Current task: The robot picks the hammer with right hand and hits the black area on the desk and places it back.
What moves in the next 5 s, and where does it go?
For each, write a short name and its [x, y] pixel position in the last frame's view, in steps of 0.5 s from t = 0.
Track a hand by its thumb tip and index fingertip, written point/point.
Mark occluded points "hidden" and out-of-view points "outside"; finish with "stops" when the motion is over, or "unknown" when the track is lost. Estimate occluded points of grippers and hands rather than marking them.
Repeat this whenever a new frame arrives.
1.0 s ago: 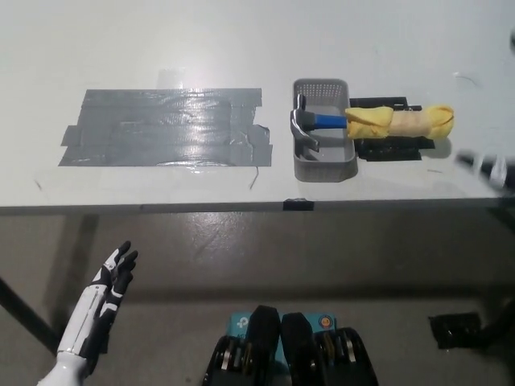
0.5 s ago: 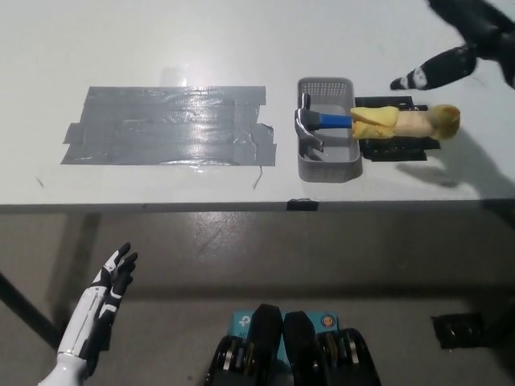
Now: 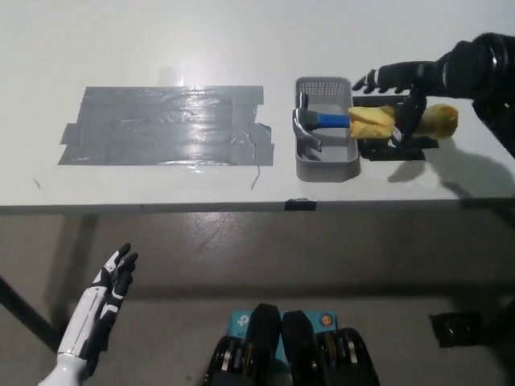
claw hammer with yellow-wrapped blue handle: [377, 122] [377, 122] [377, 122] [377, 123] [377, 123] [377, 124] [376, 126] [379, 122] [387, 109] [395, 78] [447, 55]
left robot hand: [130, 273]/[129, 244] [133, 273]/[129, 239] [138, 273]/[129, 239] [143, 272]/[130, 237] [148, 270]/[133, 233] [154, 270]/[136, 231] [159, 271]/[142, 230] [164, 273]/[143, 228] [167, 273]/[150, 229] [170, 275]/[159, 236] [170, 277]/[162, 240]
right robot hand: [393, 146]/[353, 88] [424, 121]/[390, 70] [412, 143]/[380, 100] [420, 164]/[397, 107] [405, 166]/[387, 109] [393, 171]/[378, 111] [387, 177]/[374, 111] [377, 172]/[369, 105] [356, 120]/[395, 92] [359, 84]/[400, 68] [412, 56]/[433, 64]

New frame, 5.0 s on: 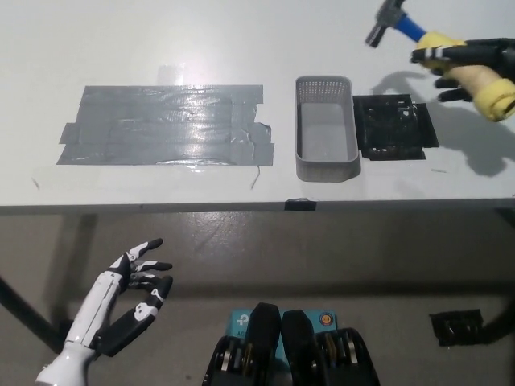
claw hammer with yellow-wrapped blue handle: [447, 55] [465, 98] [460, 129] [472, 70] hidden [430, 146] [436, 134] [447, 119] [449, 133] [447, 155] [447, 155]
left robot hand: [170, 277]/[162, 240] [165, 279]/[159, 242] [164, 280]/[159, 245] [164, 280]/[161, 247] [165, 279]/[160, 247] [160, 276]/[156, 247] [156, 279]/[152, 250] [154, 282]/[150, 253] [154, 286]/[150, 257] [154, 286]/[151, 258] [134, 279]/[134, 238]
right robot hand: [412, 56]/[433, 64] [434, 101]/[451, 109] [435, 130]/[431, 146] [447, 74]/[434, 74] [454, 12]/[442, 13] [417, 138]/[420, 104] [420, 161]/[421, 115] [429, 138]/[432, 100] [428, 148]/[437, 108] [430, 133]/[437, 72] [426, 53]/[467, 0]

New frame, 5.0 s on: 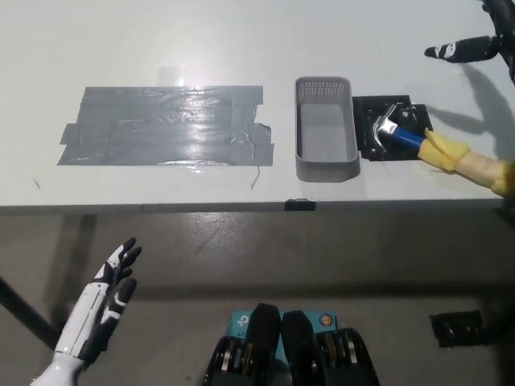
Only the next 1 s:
left robot hand: [134, 279]/[134, 238] [138, 280]/[139, 243] [142, 269]/[143, 236]
right robot hand: [426, 53]/[467, 0] [381, 191]/[431, 126] [377, 247]/[422, 163]

